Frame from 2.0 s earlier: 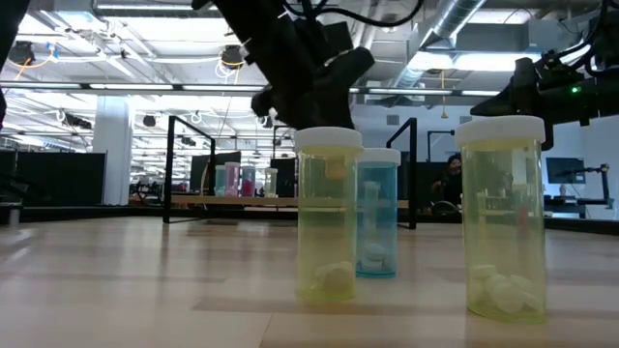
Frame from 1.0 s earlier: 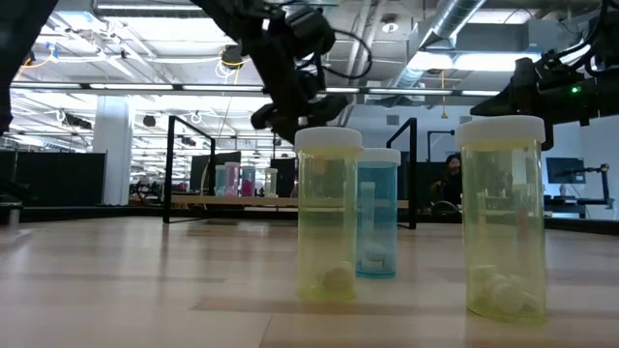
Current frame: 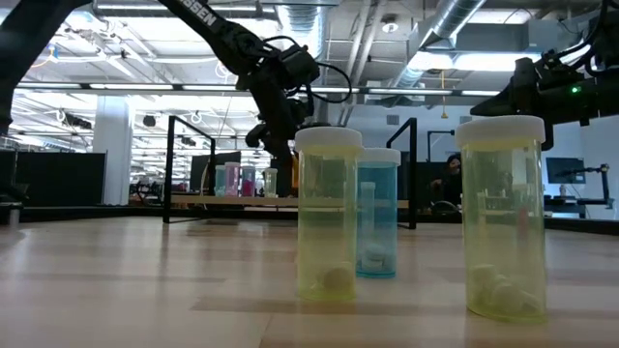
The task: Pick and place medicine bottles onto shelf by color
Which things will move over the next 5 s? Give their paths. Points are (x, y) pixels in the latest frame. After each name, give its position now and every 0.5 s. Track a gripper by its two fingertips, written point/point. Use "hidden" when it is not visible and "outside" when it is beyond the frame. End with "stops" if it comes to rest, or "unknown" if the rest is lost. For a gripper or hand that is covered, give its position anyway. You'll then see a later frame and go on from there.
robot's left gripper: (295, 168)/(309, 169) (291, 176)/(305, 178) (288, 179)/(302, 181) (287, 178)/(303, 181) (288, 166)/(305, 169) (300, 139)/(316, 139) (329, 124)/(348, 118) (342, 100)/(371, 87) (342, 122)/(392, 101) (335, 185)/(391, 177) (334, 198)/(389, 196)

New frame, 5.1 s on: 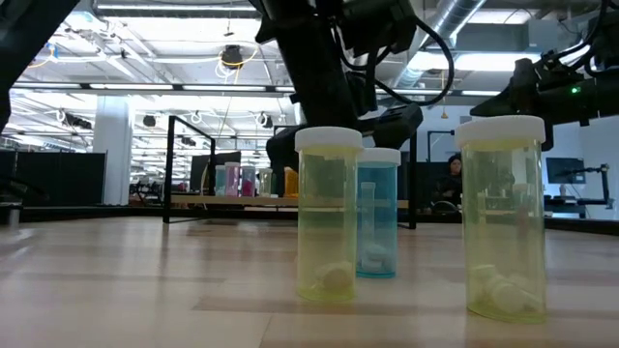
pale yellow pill bottle: (368, 208) (367, 208) (365, 205) (347, 174) (313, 157) (292, 169) (287, 174) (287, 175) (284, 177) (280, 178) (279, 181)
robot's left gripper: (335, 197)/(388, 197) (351, 198)/(378, 198) (360, 199)/(372, 199) (346, 160)/(360, 158) (305, 156)/(316, 155) (286, 168)/(296, 168) (283, 168)/(293, 168) (282, 167)/(292, 167) (279, 172)/(290, 172) (276, 172)/(286, 173) (274, 176)/(284, 176)

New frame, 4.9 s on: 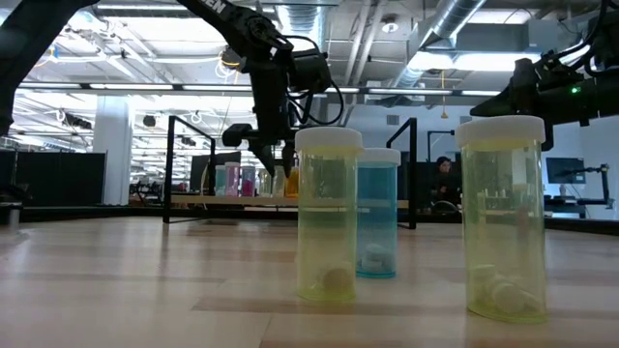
robot's left gripper: (275, 176)/(285, 176) (274, 171)/(289, 172) (278, 145)/(296, 148) (310, 136)/(329, 130) (373, 84)/(401, 65) (387, 49)/(425, 18) (371, 102)/(406, 59) (360, 109)/(396, 71) (360, 119)/(408, 66) (379, 144)/(433, 81) (381, 133)/(433, 74)

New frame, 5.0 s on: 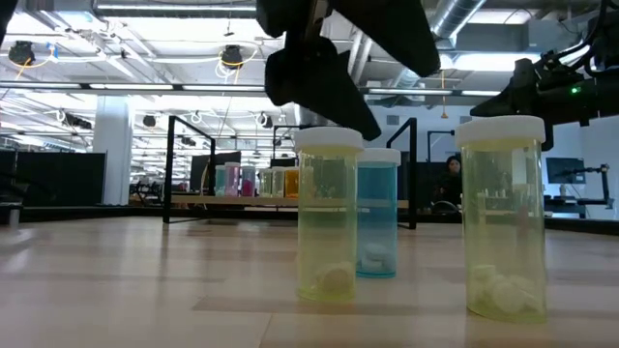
blue pill bottle: (376, 213) (376, 213) (376, 213) (374, 213) (374, 212) (373, 210) (384, 233) (399, 268) (406, 268) stops
robot's left gripper: (381, 133)/(433, 74) (379, 136)/(423, 90) (368, 163)/(397, 146) (356, 169)/(372, 164) (367, 164)/(381, 157) (369, 163)/(377, 158) (367, 165)/(374, 160) (367, 167)/(377, 158) (368, 148)/(398, 118) (308, 129)/(359, 67) (297, 172)/(353, 133)

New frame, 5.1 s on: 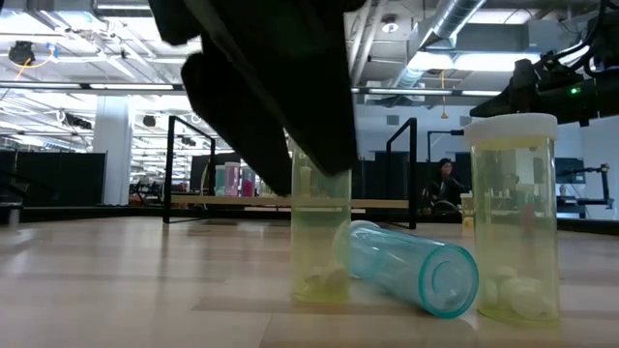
yellow pill bottle: (322, 214) (322, 214) (322, 214) (325, 210) (333, 178) (359, 111) (377, 117) (336, 141) (306, 153) (286, 137) (268, 118)
robot's left gripper: (291, 191)/(340, 170) (303, 206)/(327, 222) (310, 210)/(321, 218) (325, 210)/(331, 211) (331, 171)/(336, 167) (359, 113)/(365, 107) (375, 125)/(383, 122) (327, 150)/(335, 148) (306, 157)/(312, 156) (280, 144)/(286, 144) (262, 127)/(268, 127)

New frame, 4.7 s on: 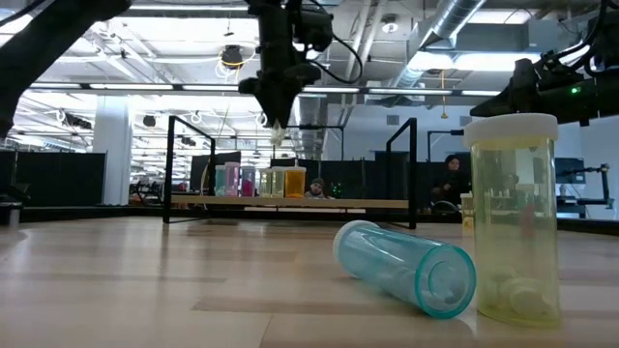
yellow pill bottle: (279, 126) (260, 113) (239, 97) (256, 126) (261, 153) (254, 171) (258, 177) stops
robot's left gripper: (276, 130)/(282, 129) (258, 118)/(264, 118) (225, 94)/(231, 94) (256, 130)/(264, 128) (258, 159)/(266, 159) (253, 172)/(263, 173) (255, 177)/(265, 178) (254, 175)/(264, 176) (254, 170)/(269, 171) (255, 134)/(282, 132) (236, 114)/(277, 105)

